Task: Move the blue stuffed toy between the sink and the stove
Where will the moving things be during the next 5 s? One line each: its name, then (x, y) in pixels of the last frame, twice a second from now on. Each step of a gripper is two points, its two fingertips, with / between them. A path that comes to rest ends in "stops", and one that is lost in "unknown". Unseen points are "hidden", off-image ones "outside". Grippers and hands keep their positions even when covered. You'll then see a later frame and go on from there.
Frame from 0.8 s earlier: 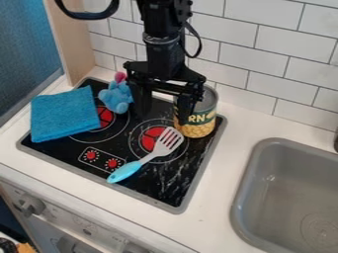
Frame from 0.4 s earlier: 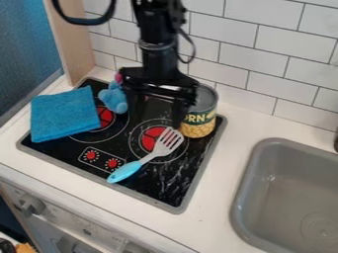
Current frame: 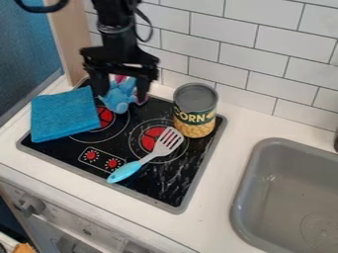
blue stuffed toy: (121, 95) (122, 95) (128, 96) (135, 97) (135, 97) (128, 92) (128, 95) (148, 122) (168, 151) (189, 180) (202, 197)
black robot gripper: (101, 97)/(141, 102) (94, 83)/(129, 87) (102, 87)/(134, 91) (114, 93)/(142, 97) (124, 93)/(140, 97) (118, 87)/(133, 90) (118, 87)/(133, 90) (136, 113)/(155, 118) (154, 142)/(179, 150) (172, 171)/(202, 182) (179, 179)/(215, 193)

